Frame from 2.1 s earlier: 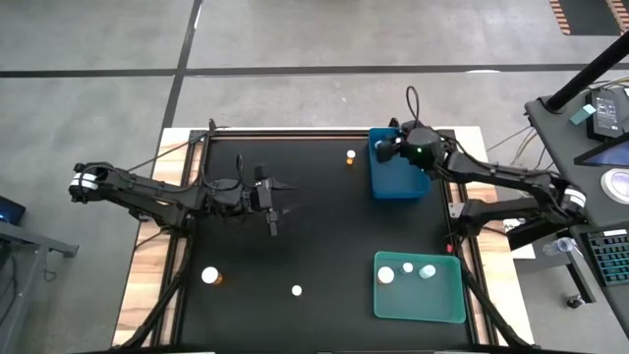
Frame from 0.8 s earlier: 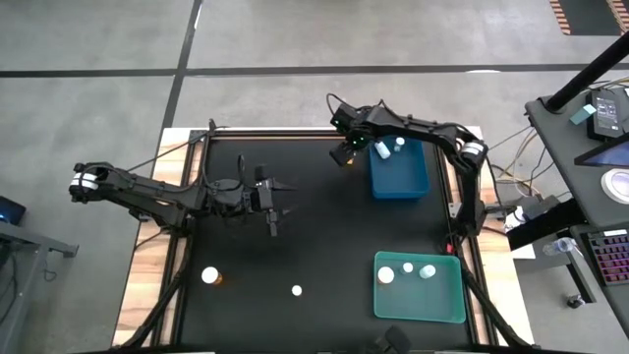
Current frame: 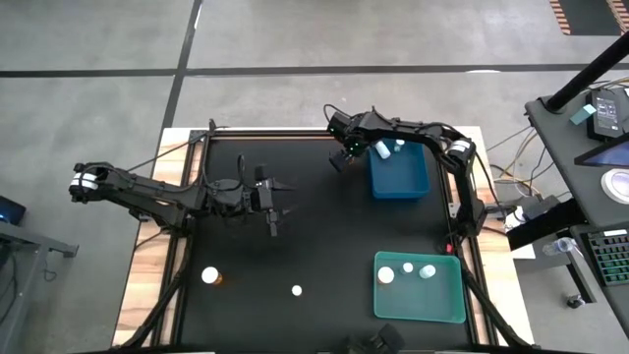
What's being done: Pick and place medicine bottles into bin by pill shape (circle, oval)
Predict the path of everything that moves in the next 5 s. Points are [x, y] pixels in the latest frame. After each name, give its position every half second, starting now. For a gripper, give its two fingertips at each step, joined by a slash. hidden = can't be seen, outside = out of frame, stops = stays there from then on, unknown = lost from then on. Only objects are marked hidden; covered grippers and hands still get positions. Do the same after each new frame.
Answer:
small amber bottle: [350, 157] [350, 157] hidden hidden hidden hidden hidden hidden hidden hidden [408, 176]
right gripper: [356, 152]/[346, 159] [354, 153]/[347, 158] [358, 159]/[351, 164] [363, 164]/[356, 170] [375, 166]/[368, 172] [392, 166]/[386, 172] [410, 166]/[403, 172] [415, 166]/[408, 172] [413, 169]/[406, 175] [414, 169]/[404, 177] [409, 160]/[401, 172]

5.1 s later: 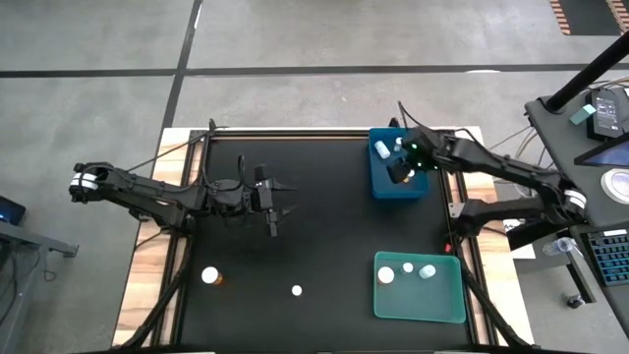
small clear bottle: hidden hidden hidden hidden hidden hidden hidden hidden hidden [282, 209] [313, 222]
left gripper: [298, 189]/[298, 206] [298, 189]/[298, 206] [299, 190]/[298, 206] [287, 192]/[285, 208] [261, 192]/[256, 208] [243, 188]/[236, 203] [238, 187]/[230, 202] [237, 192]/[232, 199] [248, 194]/[244, 201] [280, 204]/[278, 212] [311, 216]/[308, 226]
right gripper: [408, 158]/[400, 171] [377, 160]/[376, 176] [375, 181]/[374, 198] [375, 181]/[374, 198] [375, 181]/[374, 198] [375, 181]/[374, 198] [375, 181]/[374, 198] [375, 181]/[374, 198] [375, 179]/[372, 196] [360, 190]/[359, 206] [330, 208]/[332, 225]

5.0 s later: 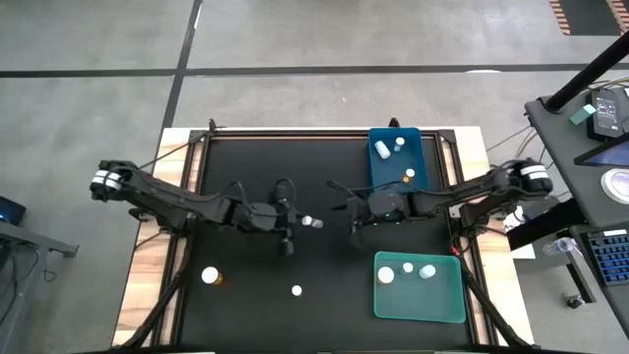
small clear bottle: [313, 222] [315, 223] [318, 221] [322, 220] stops
left gripper: [311, 216]/[308, 226] [313, 217]/[311, 227] [315, 215]/[314, 225] [318, 214]/[317, 225] [322, 214]/[321, 226] [326, 214]/[325, 228] [331, 215]/[331, 229] [332, 215]/[332, 226] [332, 216]/[331, 224] [329, 217]/[328, 227] [327, 216]/[326, 226]

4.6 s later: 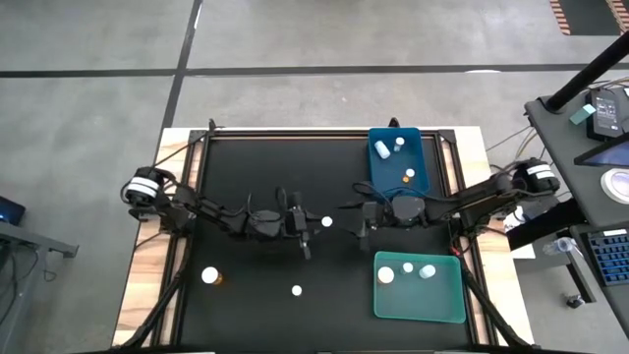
small clear bottle: [326, 221] [325, 220] [325, 219] [326, 219] [329, 220] [350, 228] [389, 265] [410, 287] [405, 286] stops
left gripper: [328, 217]/[327, 227] [327, 216]/[326, 226] [327, 215]/[326, 225] [327, 215]/[326, 225] [327, 215]/[326, 227] [325, 217]/[324, 234] [324, 219]/[324, 236] [323, 224]/[323, 241] [321, 229]/[321, 246] [320, 235]/[319, 251] [316, 248]/[313, 264]
right gripper: [337, 206]/[340, 227] [327, 211]/[329, 229] [325, 213]/[327, 228] [325, 214]/[326, 227] [328, 216]/[329, 226] [348, 224]/[351, 234] [386, 260]/[387, 270] [406, 282]/[406, 292] [403, 281]/[403, 291] [399, 276]/[399, 289] [390, 267]/[390, 280]

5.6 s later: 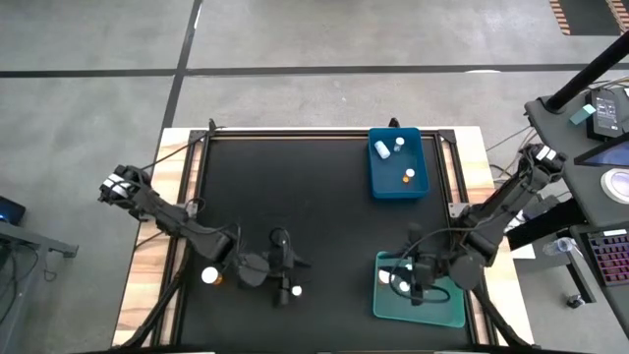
large amber bottle: [212, 276] hidden hidden hidden hidden hidden hidden [284, 268] [320, 257] [333, 249] [335, 247]
left gripper: [312, 265]/[306, 280] [265, 276]/[253, 290] [237, 277]/[222, 290] [222, 271]/[204, 283] [220, 271]/[206, 281] [222, 273]/[209, 283] [238, 270]/[228, 282] [280, 258]/[276, 275] [314, 248]/[311, 265] [326, 240]/[325, 258] [328, 239]/[327, 257]
right gripper: [379, 256]/[379, 269] [375, 245]/[375, 255] [374, 242]/[374, 251] [374, 244]/[374, 252] [374, 244]/[374, 252] [374, 244]/[374, 252] [372, 241]/[372, 249] [365, 234]/[364, 246] [355, 233]/[355, 249] [342, 237]/[342, 259] [339, 236]/[339, 258]

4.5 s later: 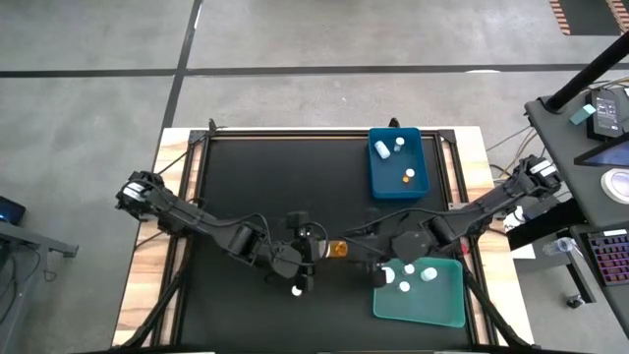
large amber bottle: [333, 249] [335, 247] [336, 246] [338, 246] [338, 245] [343, 238] [350, 228] [345, 233] [339, 239] stops
left gripper: [326, 240]/[325, 258] [328, 239]/[327, 257] [329, 239]/[328, 256] [331, 238]/[330, 256] [330, 236]/[329, 257] [325, 231]/[324, 259] [320, 228]/[320, 261] [322, 226]/[322, 260] [328, 224]/[328, 258] [339, 224]/[339, 258] [341, 227]/[341, 254]
right gripper: [342, 237]/[342, 259] [339, 236]/[339, 258] [338, 236]/[338, 257] [339, 237]/[339, 255] [339, 236]/[339, 254] [343, 230]/[343, 247] [351, 220]/[350, 237] [346, 224]/[346, 241] [340, 229]/[340, 248] stops

